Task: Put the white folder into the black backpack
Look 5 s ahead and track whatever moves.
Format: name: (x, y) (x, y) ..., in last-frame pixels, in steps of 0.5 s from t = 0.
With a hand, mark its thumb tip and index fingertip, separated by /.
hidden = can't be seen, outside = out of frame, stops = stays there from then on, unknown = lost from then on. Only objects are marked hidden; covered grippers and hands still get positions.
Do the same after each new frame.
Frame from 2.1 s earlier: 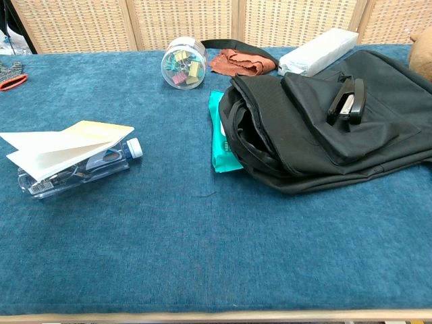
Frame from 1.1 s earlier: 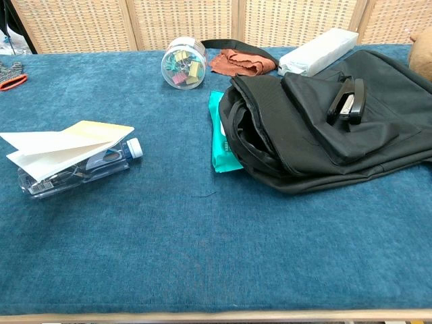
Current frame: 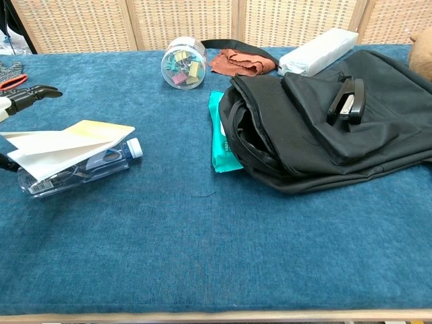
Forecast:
white folder with yellow cover: (67, 146) (82, 132) (73, 103) (68, 101) (72, 120) (73, 120) (72, 117) (71, 115) (69, 112) (71, 95) (104, 61)
black stapler: (347, 101) (347, 101) (347, 101) (347, 101) (347, 101) (347, 101) (347, 101) (349, 103) (352, 105) (358, 103) (364, 93)
left robot hand: (27, 168)/(62, 94) (51, 142)/(62, 136) (47, 119)/(55, 99) (39, 114)/(48, 94) (41, 129)/(53, 110) (43, 129)/(55, 111) (41, 126)/(53, 108) (39, 125)/(51, 106) (37, 123)/(48, 104) (38, 106)/(48, 86) (69, 68)/(80, 49)
right robot hand: outside outside outside (397, 106)/(361, 30) (292, 99)/(272, 33) (235, 88)/(227, 28) (236, 95)/(232, 36) (258, 95)/(254, 49) (278, 88)/(272, 64) (291, 66)/(283, 44) (297, 33)/(289, 10)

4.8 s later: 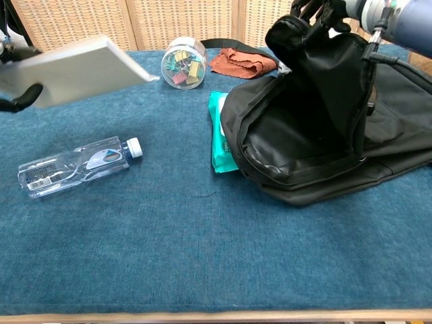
white folder with yellow cover: (74, 73) (138, 46) (205, 50) (263, 62) (284, 86) (299, 104) (300, 108) (294, 108) (290, 106) (290, 104) (296, 109)
black backpack: (331, 122) (326, 118) (315, 117) (304, 117) (304, 120) stops
black stapler: (365, 98) (363, 88) (351, 88) (343, 89) (341, 89) (340, 88) hidden hidden hidden hidden hidden
left robot hand: (41, 86)/(50, 65) (100, 48)/(115, 31) (172, 49)/(187, 30) (234, 60)/(250, 41) (264, 84)/(281, 62) (284, 104)/(303, 76) (278, 105)/(301, 58) (250, 90)/(277, 29) (237, 85)/(259, 32) (243, 88)/(257, 49) (255, 96)/(266, 60)
right robot hand: (301, 42)/(293, 17) (292, 23)/(284, 2) (272, 20)/(266, 1) (255, 19)/(251, 1) (248, 19)/(245, 1) (247, 16)/(245, 1) outside outside outside outside outside

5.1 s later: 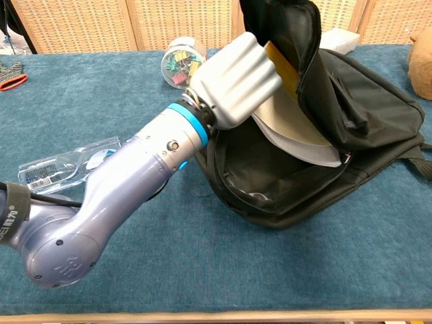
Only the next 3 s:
white folder with yellow cover: (298, 111) (309, 115) (306, 118) (300, 120) (299, 123) (299, 124) hidden
black backpack: (305, 122) (311, 119) (308, 122) (306, 126) (305, 131) (305, 136) (304, 136)
black stapler: hidden (347, 73) hidden hidden (339, 94) stops
left robot hand: (259, 99)/(270, 62) (275, 101)/(289, 65) (264, 97)/(279, 40) (184, 89)/(228, 19) (70, 81)/(106, 4) (15, 82)/(42, 4) outside
right robot hand: outside outside outside outside (277, 41)/(271, 14) (244, 72)/(243, 20) (236, 72)/(237, 1)

